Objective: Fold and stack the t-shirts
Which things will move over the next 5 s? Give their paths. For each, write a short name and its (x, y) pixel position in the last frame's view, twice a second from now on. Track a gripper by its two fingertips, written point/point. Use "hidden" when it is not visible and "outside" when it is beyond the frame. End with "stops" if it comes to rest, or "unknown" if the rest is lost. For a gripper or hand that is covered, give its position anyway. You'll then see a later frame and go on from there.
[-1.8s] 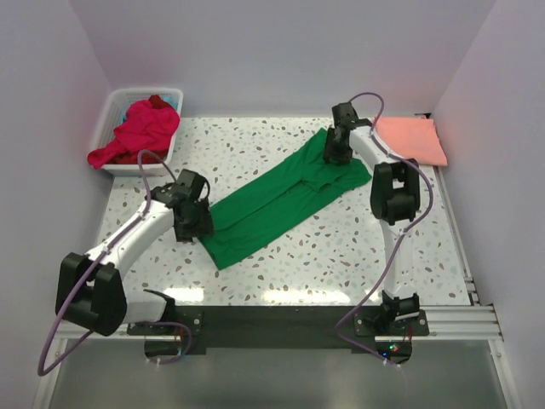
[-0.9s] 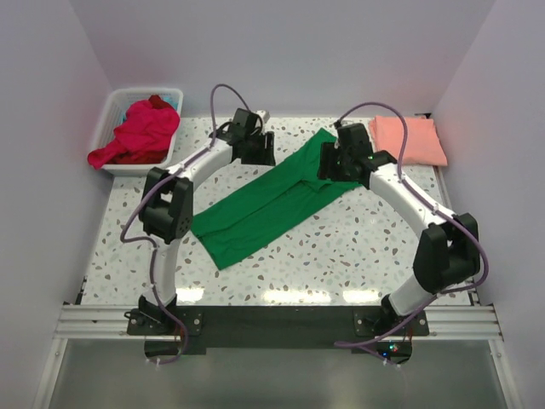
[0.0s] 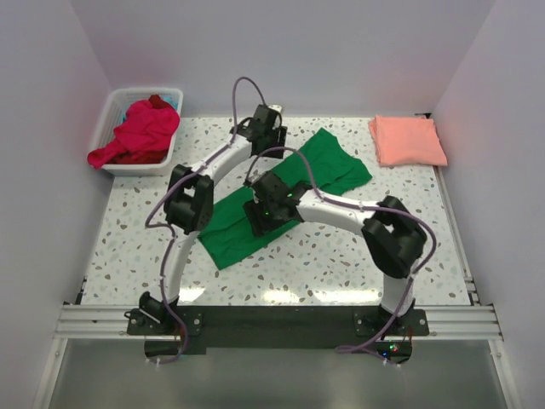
green t-shirt: (280, 198) (280, 198) (284, 202) (290, 209) (296, 218) (296, 218) (296, 218) (290, 215) (280, 210) (265, 199) (263, 198)
robot's left gripper: (265, 153)/(281, 155) (226, 144)/(243, 142) (223, 144)/(240, 142) (224, 144)/(240, 142) (247, 146)/(264, 146) (301, 155)/(318, 157) (308, 168)/(326, 170) (296, 163)/(316, 163) (269, 154)/(288, 150) (241, 150)/(259, 144) (241, 148)/(261, 145)
robot's right gripper: (255, 234)/(268, 227) (233, 243)/(245, 234) (235, 257)/(246, 247) (258, 270)/(269, 259) (285, 288)/(295, 277) (287, 290)/(298, 280) (289, 289)/(300, 279) (291, 288)/(303, 278) (291, 285)/(302, 276) (288, 279)/(300, 269) (290, 262)/(304, 252)

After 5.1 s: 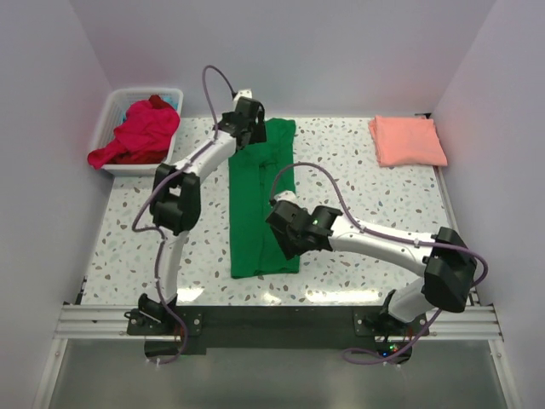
robot's left gripper: (238, 138)/(259, 136) (212, 186)/(230, 183) (222, 236)/(240, 233) (227, 249)/(244, 247) (227, 263)/(244, 262) (224, 267)/(241, 266) (219, 272)/(237, 269) (219, 272)/(236, 270) (223, 275)/(240, 273) (233, 278)/(248, 275) (241, 279)/(241, 279)
robot's right gripper: (290, 250)/(305, 242) (294, 232)/(303, 229) (290, 251)/(299, 249) (285, 263)/(294, 260) (293, 270)/(300, 267) (298, 270)/(298, 270) (299, 270)/(299, 270) (308, 272)/(308, 272) stops

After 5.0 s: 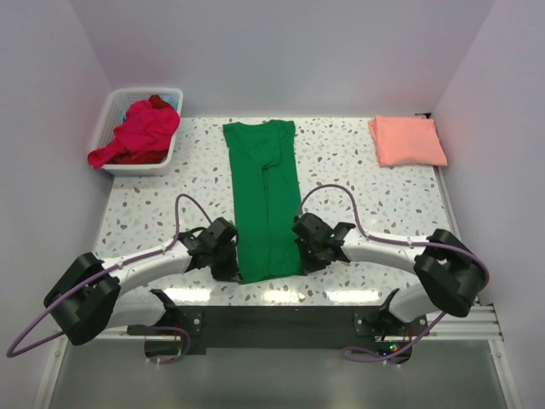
green t-shirt: (267, 199) (268, 205) (268, 210) (268, 200) (268, 191) (268, 183) (268, 179) stops
robot's left gripper: (241, 279)/(241, 279) (235, 278)/(235, 278) (234, 280)/(234, 280) (232, 262)/(232, 262) (246, 232)/(246, 232) (242, 199)/(242, 199) (241, 178)/(241, 178) (233, 162)/(245, 158) (228, 194)/(240, 190) (233, 223)/(243, 219) (235, 220)/(243, 217)
robot's right gripper: (304, 272)/(304, 272) (307, 282)/(307, 282) (303, 287)/(303, 287) (305, 264)/(305, 264) (302, 240)/(302, 240) (302, 197)/(302, 197) (292, 177)/(292, 177) (297, 165)/(309, 166) (298, 193)/(314, 192) (296, 216)/(309, 216) (293, 216)/(302, 216)

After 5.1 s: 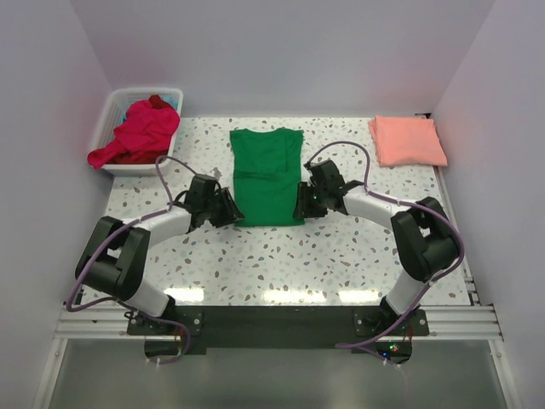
green t-shirt: (268, 178) (267, 180) (271, 194) (271, 201) (270, 197) (269, 192) (269, 188) (269, 184) stops
robot's left gripper: (236, 220)/(243, 217) (236, 225)/(236, 225) (232, 236)/(232, 236) (231, 246)/(231, 246) (226, 218)/(226, 218) (232, 188)/(232, 188) (231, 161)/(231, 161) (240, 150)/(240, 150) (241, 148)/(252, 146) (235, 134)/(249, 131) (255, 166)/(258, 165)
robot's right gripper: (294, 216)/(302, 216) (299, 223)/(299, 223) (304, 243)/(304, 243) (302, 250)/(302, 250) (304, 234)/(304, 234) (303, 201)/(303, 201) (303, 174)/(303, 174) (305, 170)/(305, 170) (304, 163)/(314, 164) (300, 160)/(311, 162) (288, 167)/(298, 168)

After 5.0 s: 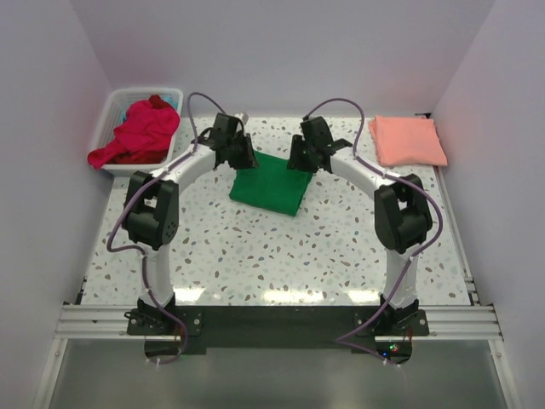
green t-shirt: (270, 182) (268, 184) (263, 189) (260, 194) (260, 194) (260, 194) (260, 194) (255, 196) (260, 196) (297, 170) (341, 144)
robot's left gripper: (255, 166)/(258, 165) (247, 181)/(247, 181) (238, 202)/(238, 202) (238, 213)/(238, 213) (222, 181)/(225, 180) (217, 174)/(220, 173) (213, 173)/(215, 172) (207, 171)/(209, 170) (203, 173)/(204, 172) stops
robot's right gripper: (288, 167)/(298, 168) (277, 188)/(285, 188) (292, 211)/(300, 211) (300, 212)/(308, 211) (295, 190)/(311, 189) (293, 181)/(309, 184) (283, 187)/(296, 191) (277, 193)/(280, 194) (285, 194)/(285, 194) (318, 163)/(318, 163) (362, 119)/(362, 119)

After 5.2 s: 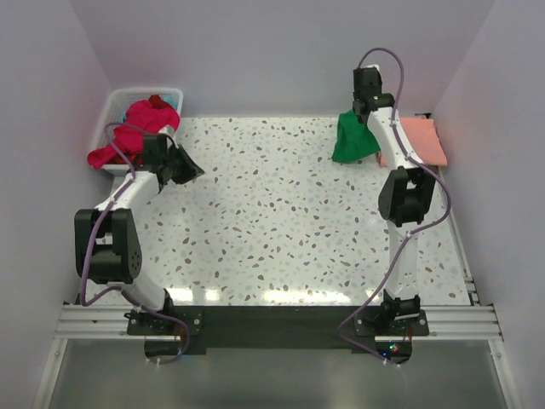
green t-shirt: (357, 136) (377, 128) (395, 120) (398, 125) (404, 131) (414, 132) (423, 138) stops
robot's left gripper: (201, 173)/(203, 172) (202, 173)/(204, 172) (202, 175)/(204, 174) (203, 177)/(204, 176) (204, 179)/(206, 179) (209, 181)/(211, 180) (212, 179)/(213, 179) (215, 180)/(216, 179) (209, 177)/(215, 175) (207, 176)/(225, 171) (207, 170)/(228, 167)
robot's right gripper: (374, 117)/(374, 117) (394, 109)/(394, 109) (412, 98)/(412, 98) (410, 121)/(410, 121) (433, 129)/(433, 129) (444, 122)/(444, 122) (439, 134)/(455, 134) (418, 132)/(435, 131) (364, 121)/(384, 119) (328, 136)/(353, 134) (302, 158)/(327, 156)

